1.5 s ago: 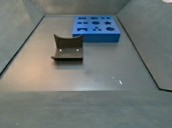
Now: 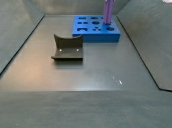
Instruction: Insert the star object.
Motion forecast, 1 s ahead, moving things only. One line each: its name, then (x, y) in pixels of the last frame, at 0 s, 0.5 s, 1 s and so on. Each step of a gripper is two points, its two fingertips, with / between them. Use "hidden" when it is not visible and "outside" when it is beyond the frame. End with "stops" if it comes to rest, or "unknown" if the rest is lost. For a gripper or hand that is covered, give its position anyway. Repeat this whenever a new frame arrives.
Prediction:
robot gripper: (106, 2)/(114, 1) (108, 2)/(116, 2) (107, 5)/(116, 5)

